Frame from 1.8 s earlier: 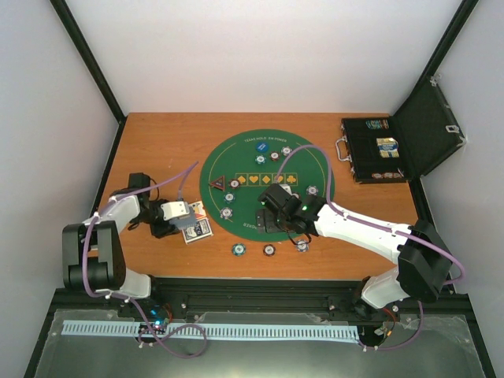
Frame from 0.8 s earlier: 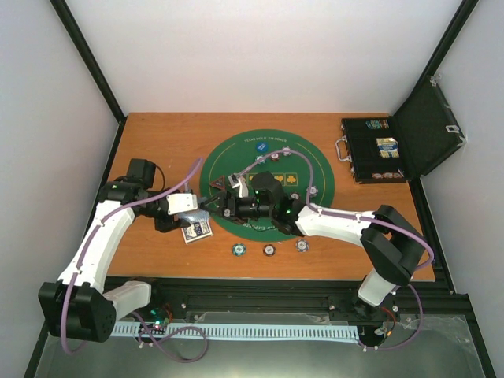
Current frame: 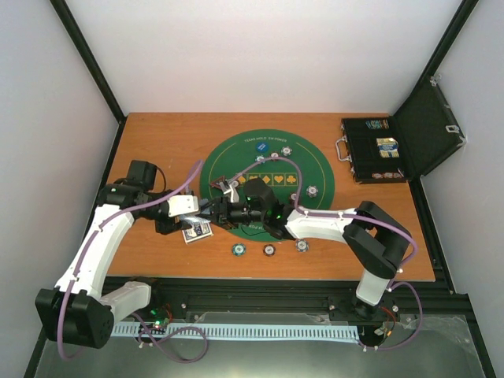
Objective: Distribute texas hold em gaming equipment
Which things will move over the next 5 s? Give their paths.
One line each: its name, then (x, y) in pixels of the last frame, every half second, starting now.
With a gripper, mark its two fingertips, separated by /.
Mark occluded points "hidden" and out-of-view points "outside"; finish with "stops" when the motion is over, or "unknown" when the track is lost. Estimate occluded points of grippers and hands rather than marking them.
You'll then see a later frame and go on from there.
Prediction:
deck of blue-backed cards: (194, 218) (193, 221) (191, 227) (189, 229) stops
blue-backed playing card: (195, 217) (195, 220) (192, 225) (190, 228) (189, 228) (189, 228) (190, 227) (191, 226) (192, 226) (195, 223) (202, 219)
robot's left gripper: (188, 208)/(191, 227) (190, 206)/(193, 237) (191, 211)/(193, 241) (190, 217)/(191, 246) (190, 219)/(191, 240) (188, 218)/(190, 239) (189, 218)/(191, 239) (186, 220)/(187, 240) stops
robot's right gripper: (195, 213)/(202, 218) (195, 217)/(197, 219) (192, 223)/(194, 224) (189, 224)/(191, 226) (188, 226)/(190, 227) (188, 226)/(190, 227) (188, 225)/(195, 227) (182, 227)/(190, 231) (188, 226)/(195, 229) (194, 225)/(200, 227) (200, 223)/(204, 223)

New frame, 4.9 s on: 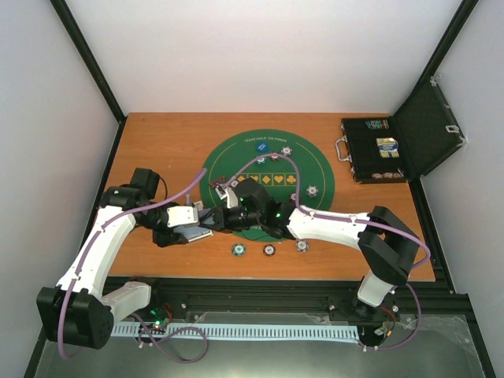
blue-backed playing card: (201, 219) (211, 215) (215, 192) (217, 185) stops
robot's right gripper: (199, 223)/(203, 224) (214, 217)/(216, 218) (225, 190)/(227, 190) (212, 172)/(213, 173) (218, 164)/(232, 168) (212, 215)/(227, 219) (201, 219)/(213, 223) (192, 221)/(204, 226) (180, 223)/(190, 229) (184, 223)/(189, 227) (191, 222)/(195, 224)

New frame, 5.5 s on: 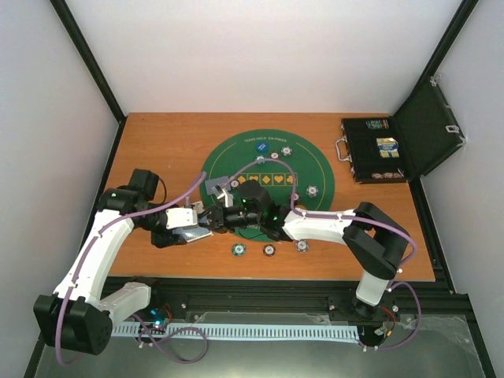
blue-backed playing card: (194, 230) (198, 228) (210, 221) (224, 206) (249, 155) (263, 140) (265, 145) stops
robot's right gripper: (194, 222)/(196, 223) (199, 221)/(203, 223) (207, 221)/(208, 221) (235, 200)/(235, 200) (259, 135)/(260, 136) (268, 137)/(274, 142) (269, 135)/(285, 145) (216, 220)/(228, 227) (195, 226)/(203, 232) (184, 225)/(189, 230) (182, 226)/(185, 230)

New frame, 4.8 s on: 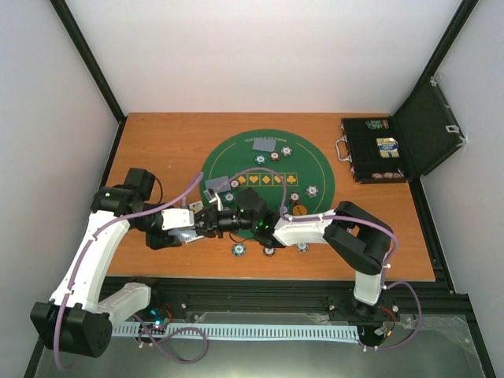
robot's left gripper: (179, 225)/(180, 244) (180, 226)/(181, 245) (180, 220)/(182, 251) (182, 228)/(183, 256) (182, 228)/(183, 249) (180, 228)/(181, 249) (179, 227)/(181, 247) (179, 224)/(181, 245) (179, 224)/(180, 245) (181, 229)/(181, 250) (181, 230)/(181, 251)
robot's right gripper: (182, 226)/(183, 227) (180, 230)/(184, 234) (183, 234)/(185, 236) (183, 234)/(184, 235) (182, 236)/(184, 237) (180, 236)/(182, 237) (181, 235)/(182, 236) (180, 233)/(182, 234) (181, 232)/(183, 232) (183, 235)/(187, 236) (183, 237)/(191, 238)

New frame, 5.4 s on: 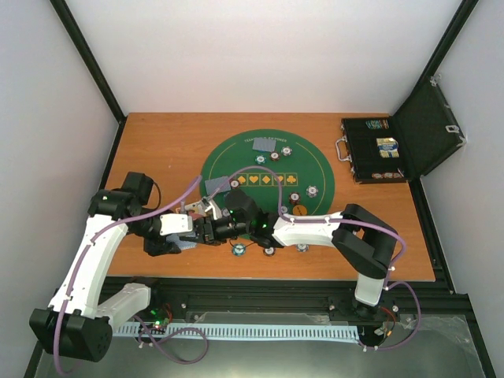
blue-backed playing card: (184, 238) (186, 237) (193, 234) (209, 228) (241, 222) (273, 216) (272, 219) (271, 222) (271, 223) (271, 223) hidden
robot's right gripper: (181, 237)/(190, 239) (183, 237)/(191, 239) (194, 232)/(198, 233) (206, 228)/(207, 228) (250, 211)/(251, 211) (279, 212)/(280, 213) (273, 216)/(274, 216) (277, 218)/(289, 222) (254, 213)/(271, 216) (198, 227)/(210, 230) (180, 237)/(191, 242)

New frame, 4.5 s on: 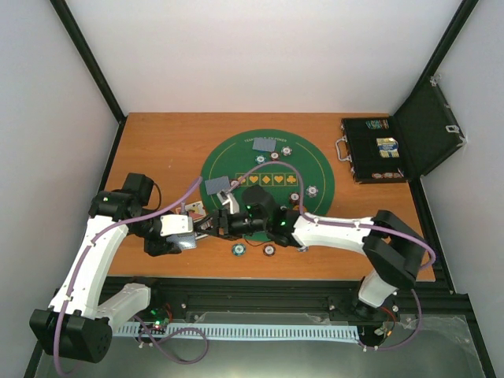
blue-backed playing card: (181, 240) (181, 240) (182, 240) (183, 240) (183, 240) (188, 239) (197, 234) (209, 217) (217, 187) stops
robot's right gripper: (193, 228)/(205, 231) (178, 237)/(189, 242) (178, 239)/(186, 244) (189, 236)/(196, 240) (181, 234)/(189, 239) (189, 235)/(194, 238) (198, 232)/(200, 233) (216, 220)/(217, 221) (218, 182)/(219, 182) (218, 183)/(224, 185) (225, 177)/(236, 180)

